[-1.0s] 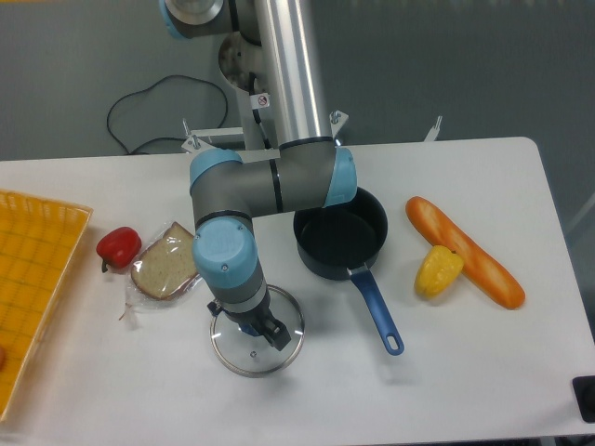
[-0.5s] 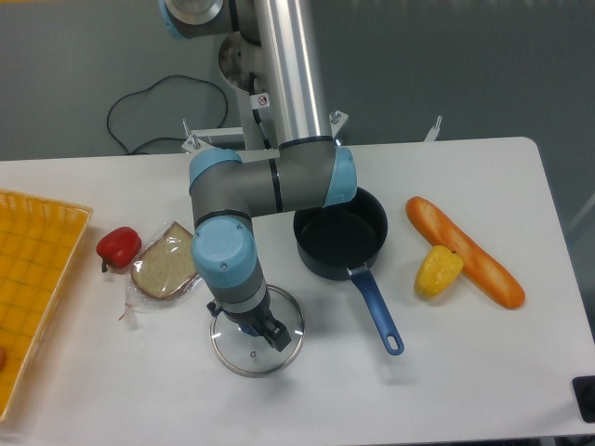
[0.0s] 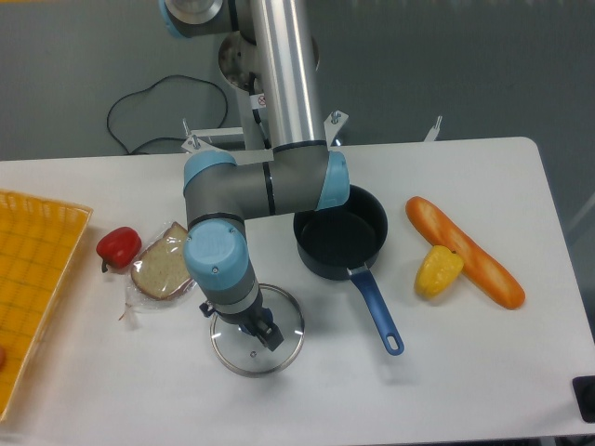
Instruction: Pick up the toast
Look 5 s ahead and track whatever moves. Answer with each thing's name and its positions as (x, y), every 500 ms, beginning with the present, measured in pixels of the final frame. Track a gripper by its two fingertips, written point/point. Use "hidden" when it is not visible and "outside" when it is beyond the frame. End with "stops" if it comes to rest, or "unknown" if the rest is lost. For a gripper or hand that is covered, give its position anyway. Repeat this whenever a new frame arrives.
gripper: (266, 344)/(231, 311) (260, 347)/(224, 316) (260, 346)/(222, 317) (248, 352)/(209, 322) (221, 344)/(185, 313) (212, 331)/(176, 301) (191, 320)/(152, 295) (165, 315)/(127, 290) (156, 315)/(121, 289) (154, 317)/(120, 291) (148, 318)/(116, 292)

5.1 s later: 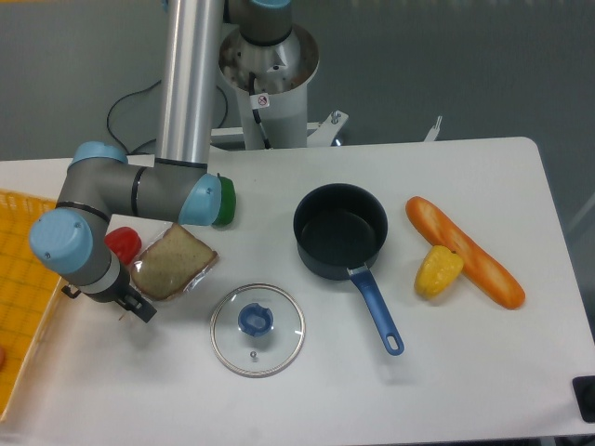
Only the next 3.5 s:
toast slice in clear wrap: (172, 263) (177, 261) (181, 263) (184, 268) (192, 270) (212, 266) (226, 257) (232, 248)
gripper: (148, 318)/(116, 293) (141, 314)/(124, 300) (131, 307)/(131, 307) (127, 313)/(127, 313) (140, 302)/(140, 302) (150, 278)/(150, 278) (161, 262)/(161, 262) (172, 253)/(172, 253)

